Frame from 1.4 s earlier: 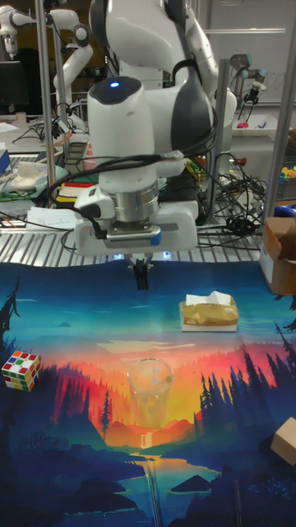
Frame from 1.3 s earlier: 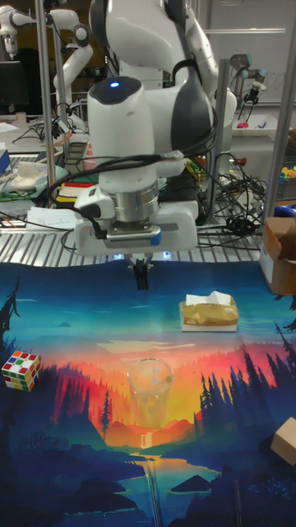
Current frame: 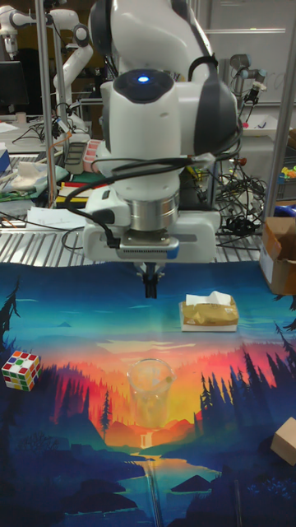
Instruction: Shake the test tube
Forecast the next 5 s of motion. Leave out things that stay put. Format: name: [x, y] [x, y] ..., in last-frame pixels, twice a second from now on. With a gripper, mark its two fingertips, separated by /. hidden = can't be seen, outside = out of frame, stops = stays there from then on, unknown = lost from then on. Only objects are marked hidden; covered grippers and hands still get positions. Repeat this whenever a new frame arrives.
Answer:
black two-finger gripper: [148, 297]/[154, 297] [151, 303]/[157, 304] [154, 309]/[160, 310] [156, 313]/[163, 313] [158, 313]/[164, 313] [158, 315]/[165, 315] [159, 324]/[166, 325] [161, 334]/[168, 336] [163, 344]/[170, 346] [165, 352]/[172, 354] [166, 360]/[173, 362]

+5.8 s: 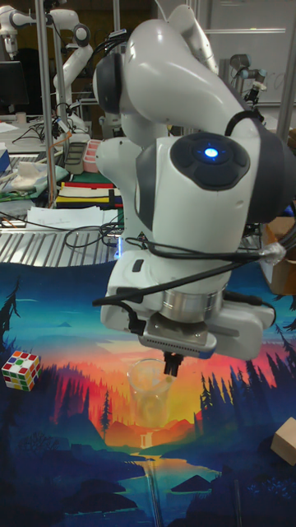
black two-finger gripper: [167, 374]/[174, 376] [166, 377]/[173, 379] [166, 381]/[173, 383] [164, 384]/[173, 387] [157, 382]/[179, 389] [151, 381]/[186, 391] [146, 379]/[191, 392] [141, 378]/[195, 394] [138, 375]/[197, 394] [137, 374]/[194, 394] [136, 374]/[192, 396]

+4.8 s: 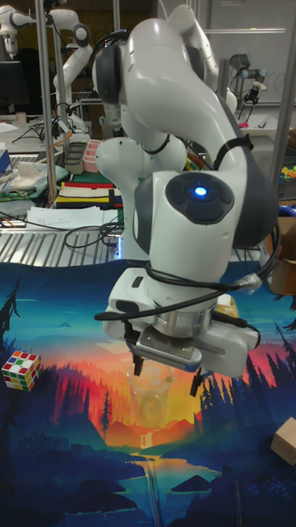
black two-finger gripper: [137, 375]/[193, 395] [136, 374]/[191, 396] [134, 374]/[190, 397] [134, 374]/[189, 397] [135, 374]/[190, 397] [136, 374]/[190, 396] [137, 374]/[191, 396] [138, 375]/[189, 395] [141, 376]/[185, 395] [144, 378]/[182, 394] [146, 380]/[178, 393]

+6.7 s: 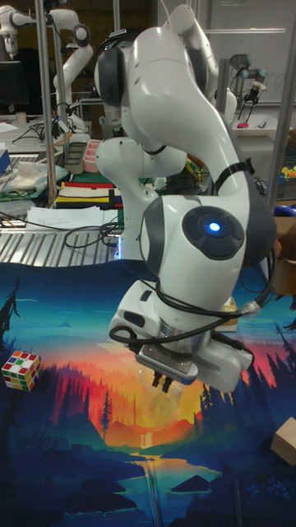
glass test tube with stopper: [161, 390] [160, 373] [159, 352] [153, 336] [143, 327] [136, 322] [145, 328] [139, 326] [132, 324] [126, 322] [149, 316]
black two-finger gripper: [155, 386]/[165, 391] [153, 369]/[163, 374] [151, 347]/[162, 352] [146, 330]/[158, 335] [137, 319]/[149, 324] [131, 311]/[143, 315] [134, 314]/[147, 317] [130, 313]/[143, 316] [126, 312]/[139, 315] [122, 311]/[135, 314] [143, 306]/[156, 308]

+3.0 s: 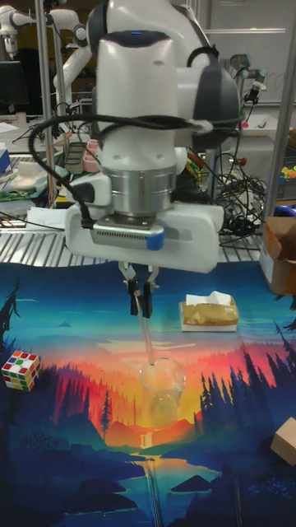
glass test tube with stopper: [145, 328] [139, 326] [132, 324] [126, 322] [149, 316] [172, 311] [158, 311] [153, 313] [160, 316] [169, 321] [170, 334]
black two-finger gripper: [134, 314]/[147, 317] [130, 313]/[143, 316] [126, 312]/[139, 315] [122, 311]/[135, 314] [143, 306]/[156, 308] [164, 300]/[177, 303] [155, 300]/[167, 304] [150, 303]/[163, 307] [154, 306]/[166, 310] [159, 310]/[171, 313] [160, 324]/[173, 326]

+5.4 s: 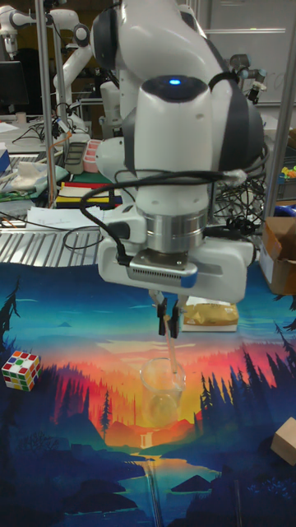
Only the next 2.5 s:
glass test tube with stopper: [171, 344] [168, 353] [165, 364] [164, 369] [163, 371] [162, 372]
black two-finger gripper: [161, 334]/[174, 337] [160, 344]/[172, 347] [157, 356]/[169, 359] [156, 361]/[167, 364] [156, 363]/[167, 366] [155, 364]/[166, 367]

